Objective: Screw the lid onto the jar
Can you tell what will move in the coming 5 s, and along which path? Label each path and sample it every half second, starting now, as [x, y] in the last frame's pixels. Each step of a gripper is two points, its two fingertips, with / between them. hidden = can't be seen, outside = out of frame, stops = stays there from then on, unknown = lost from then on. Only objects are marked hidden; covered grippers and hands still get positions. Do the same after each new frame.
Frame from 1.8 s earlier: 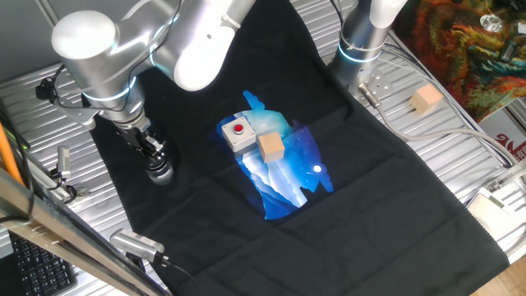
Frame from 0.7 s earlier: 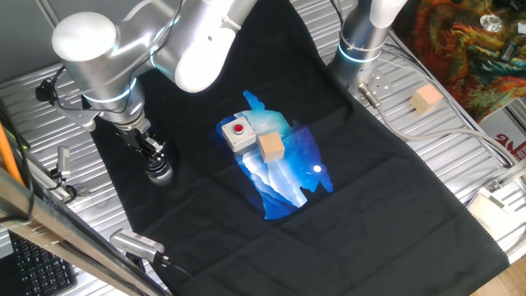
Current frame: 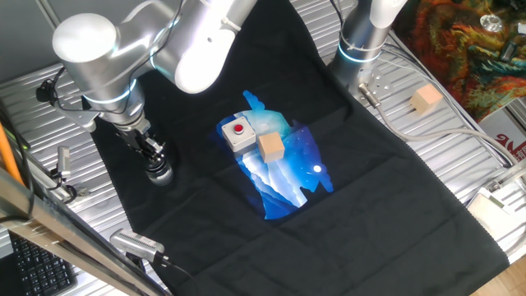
gripper: [154, 159]/[148, 155] [154, 159]/[147, 155] [154, 159]/[147, 155] [153, 160]/[148, 155] [153, 160]/[148, 155] [153, 160]/[148, 155] [152, 161]/[147, 155] [152, 162]/[146, 156] [157, 164]/[143, 152] [160, 165]/[137, 150] [158, 163]/[137, 155]

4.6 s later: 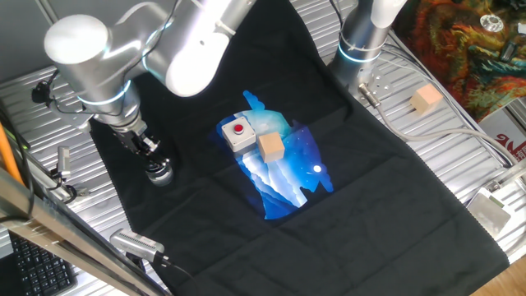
gripper: [160, 164]/[137, 150] [158, 163]/[137, 156] [164, 160]/[131, 157] [166, 157]/[128, 161] [166, 154]/[129, 163] [167, 154]/[130, 163] [167, 155]/[130, 163] [166, 156]/[132, 164] stops

